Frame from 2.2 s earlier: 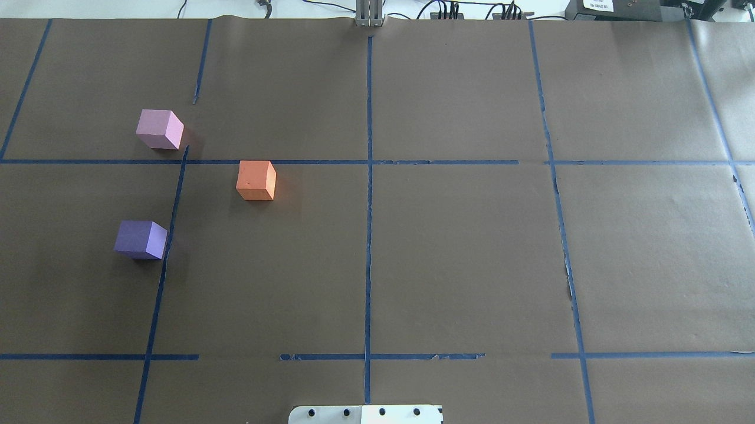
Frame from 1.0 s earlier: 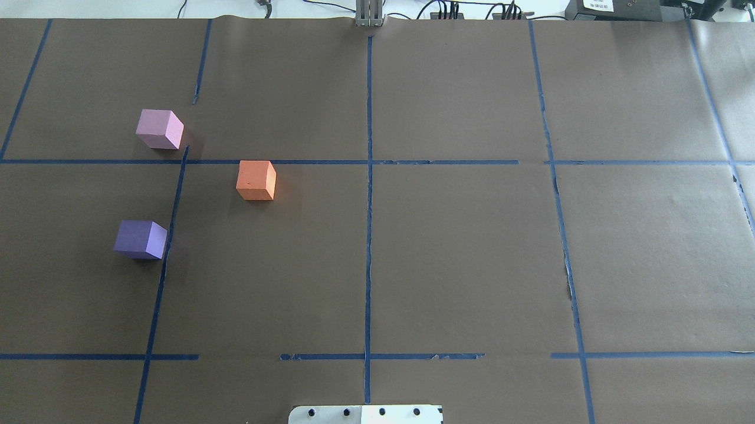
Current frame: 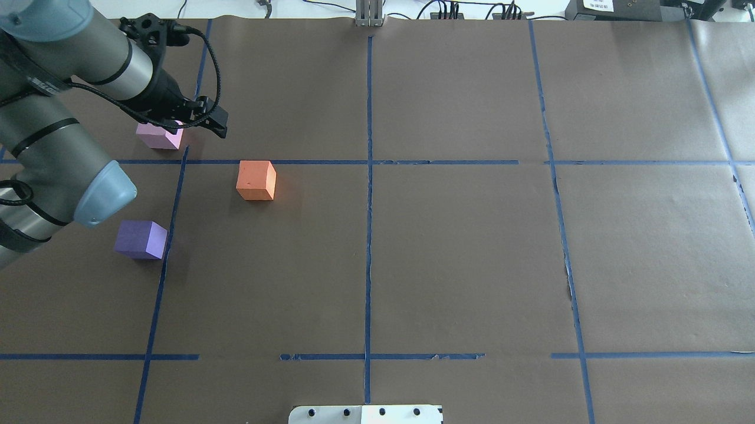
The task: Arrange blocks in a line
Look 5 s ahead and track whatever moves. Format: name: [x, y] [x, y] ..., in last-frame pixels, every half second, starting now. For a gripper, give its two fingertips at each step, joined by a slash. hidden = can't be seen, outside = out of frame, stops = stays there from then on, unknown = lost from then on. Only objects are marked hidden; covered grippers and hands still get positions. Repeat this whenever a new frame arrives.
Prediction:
orange cube: [256, 180] [256, 180] [256, 180] [256, 180] [256, 180] [256, 180] [251, 173] [218, 136] [160, 155] [128, 168] [137, 174]
black robot gripper: [224, 132]/[182, 132] [259, 144]/[216, 144] [273, 163]/[230, 163] [278, 181]/[235, 181] [278, 182]/[235, 182] [275, 183]/[236, 183] [267, 175]/[233, 175] [235, 136]/[200, 136] [177, 156]/[143, 156] [144, 170]/[110, 170] [153, 175]/[119, 175]

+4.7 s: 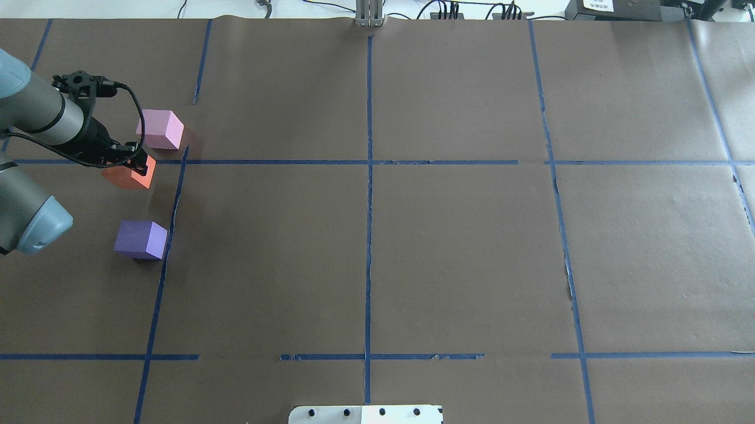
orange cube: [130, 170] [142, 177] [149, 182] stops
black robot gripper: [146, 171]/[112, 171] [158, 178]/[124, 178] [165, 183]/[131, 183] [169, 186]/[134, 186] [169, 186]/[134, 186] [171, 182]/[132, 182] [170, 175]/[129, 175] [167, 166]/[126, 166] [157, 157]/[116, 157] [99, 131]/[58, 131] outside

